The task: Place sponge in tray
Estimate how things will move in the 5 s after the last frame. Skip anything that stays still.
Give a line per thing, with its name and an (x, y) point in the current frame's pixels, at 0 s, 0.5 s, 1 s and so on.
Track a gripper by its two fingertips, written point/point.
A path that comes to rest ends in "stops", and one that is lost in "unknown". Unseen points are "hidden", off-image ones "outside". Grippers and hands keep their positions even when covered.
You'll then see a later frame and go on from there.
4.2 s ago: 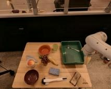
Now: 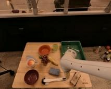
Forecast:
blue sponge: (54, 72) (54, 72) (54, 72) (55, 70) (55, 68) (55, 67) (55, 65) (55, 64) (55, 62) (55, 61) (55, 59)
robot's right gripper: (67, 79)/(62, 66) (64, 79)/(59, 66) (62, 78)/(59, 65) (59, 76)/(59, 63) (56, 77)/(56, 65) (55, 77)/(56, 65) (55, 76)/(56, 66) (56, 74)/(56, 67) (56, 69)/(56, 68) (57, 67)/(57, 66) (57, 64)/(57, 63)

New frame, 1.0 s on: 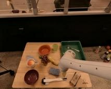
blue sponge: (54, 72) (55, 70) (55, 68) (55, 67) (55, 65) (55, 64) (55, 62) (55, 61) (55, 59) (55, 58) (55, 56)
robot's right gripper: (62, 78)/(59, 65) (59, 76)/(59, 63) (56, 77)/(56, 65) (55, 77)/(56, 65) (55, 76)/(56, 66) (56, 74)/(56, 67) (56, 69)/(56, 68) (57, 67)/(57, 66) (57, 64)/(57, 63) (58, 60)/(58, 59) (59, 57)/(59, 56)

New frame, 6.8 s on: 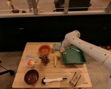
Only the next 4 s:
blue sponge: (58, 48) (60, 47) (61, 46) (62, 48) (65, 49) (69, 50) (70, 51) stops
robot's right gripper: (62, 49)/(62, 49) (63, 49)/(63, 48) (64, 48)/(64, 48) (64, 48)/(64, 47) (69, 51)/(69, 51) (73, 52)/(74, 52) (73, 53)/(73, 52) (73, 54)/(74, 51) (73, 56)/(74, 48)

